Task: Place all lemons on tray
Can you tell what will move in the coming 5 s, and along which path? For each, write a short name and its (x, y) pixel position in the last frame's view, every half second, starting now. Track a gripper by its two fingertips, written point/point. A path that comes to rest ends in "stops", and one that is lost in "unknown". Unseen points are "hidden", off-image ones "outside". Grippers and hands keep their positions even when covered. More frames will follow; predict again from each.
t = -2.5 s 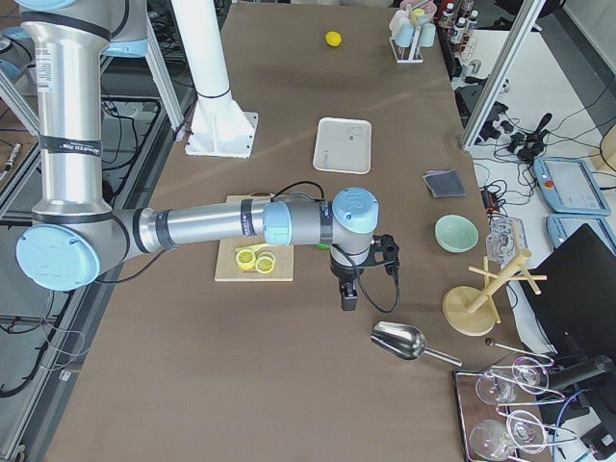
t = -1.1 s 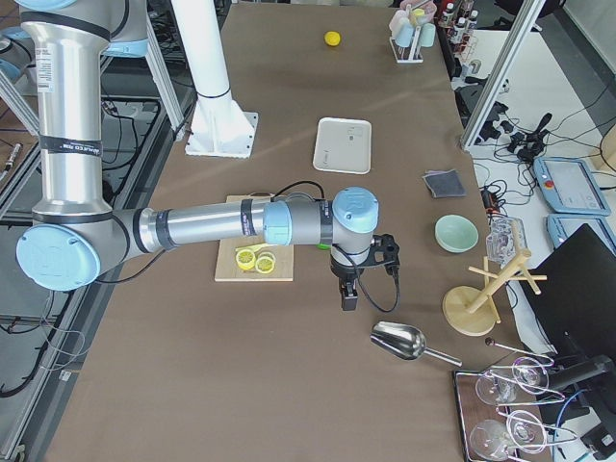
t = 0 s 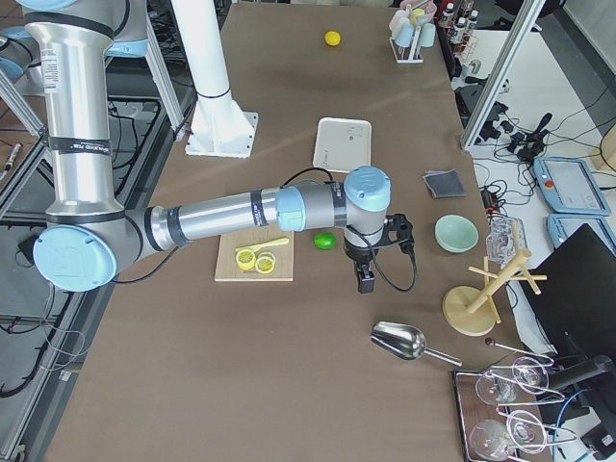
green lime: (324, 241) (324, 241) (324, 241) (324, 241) (324, 241) (324, 241) (325, 241) (325, 241) (326, 233) (332, 210) (339, 189)
robot's left gripper: outside outside outside (359, 1)/(355, 9) (355, 9)/(350, 15) (353, 11)/(348, 16) (352, 12)/(347, 18) (352, 14)/(346, 20) (351, 14)/(345, 20) (351, 15)/(343, 21) (345, 16)/(336, 22)
robot's right gripper: (356, 255)/(364, 286) (357, 241)/(369, 269) (357, 241)/(371, 267) (353, 221)/(365, 246) (343, 214)/(354, 238) (330, 218)/(338, 241) (321, 228)/(327, 252) (320, 230)/(325, 254) (322, 231)/(326, 245) (325, 205)/(329, 219) (336, 182)/(340, 195)

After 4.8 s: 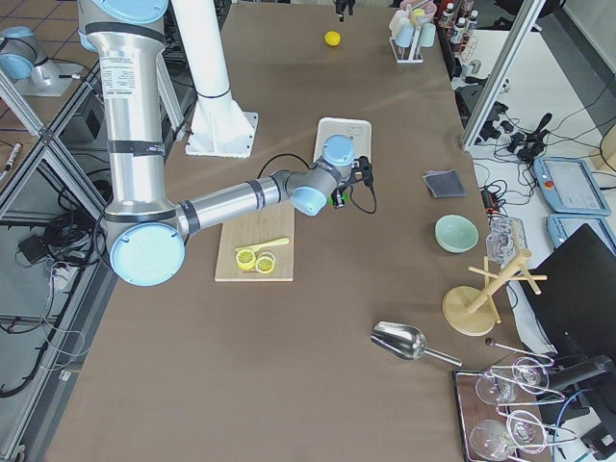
yellow lemon: (332, 38) (332, 38) (332, 38) (332, 38) (332, 39) (333, 39) (333, 39) (339, 38) (349, 43) (354, 61) (355, 84)
green lime: (337, 198) (342, 178) (345, 162) (344, 156) (343, 149) (340, 145) (337, 140) (335, 139) (337, 142) (341, 148) (344, 155)
robot's left gripper: (348, 16)/(340, 22) (343, 17)/(333, 23) (340, 22)/(331, 28) (338, 27)/(328, 32) (336, 31)/(327, 36) (335, 35)/(326, 39) (334, 38)/(328, 41) (338, 37)/(333, 38) (350, 42)/(349, 42) (356, 63)/(356, 64) (353, 85)/(353, 88)
robot's right gripper: (330, 192)/(334, 206) (341, 169)/(344, 183) (341, 154)/(344, 168) (341, 147)/(343, 160) (341, 144)/(343, 157) (338, 142)/(341, 154) (335, 134)/(337, 146) (331, 133)/(333, 145) (334, 136)/(336, 147) (340, 148)/(341, 159) (347, 137)/(349, 155)

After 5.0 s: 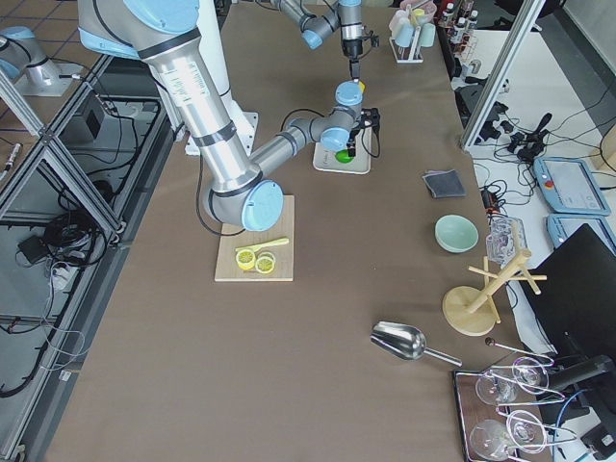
yellow lemon: (355, 87) hidden hidden (351, 126) stops
robot's left gripper: (352, 87)/(353, 90) (347, 113)/(348, 118) (348, 122)/(349, 127) (353, 103)/(353, 111) (363, 75)/(360, 83) (363, 41)/(359, 50) (351, 3)/(348, 12) outside outside outside outside
robot's right gripper: (349, 135)/(351, 154) (368, 122)/(370, 145) (388, 131)/(391, 156) (403, 151)/(408, 179) (410, 206)/(421, 233) (409, 242)/(423, 268) (396, 266)/(409, 294) (388, 291)/(404, 322) (366, 302)/(379, 335) (352, 294)/(363, 327) (345, 298)/(355, 330)

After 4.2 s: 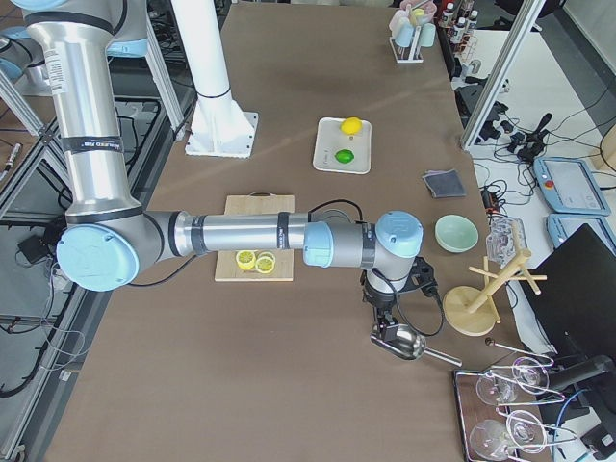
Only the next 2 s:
robot's right gripper: (360, 296)/(371, 330) (347, 296)/(357, 329) (345, 299)/(355, 331) stops

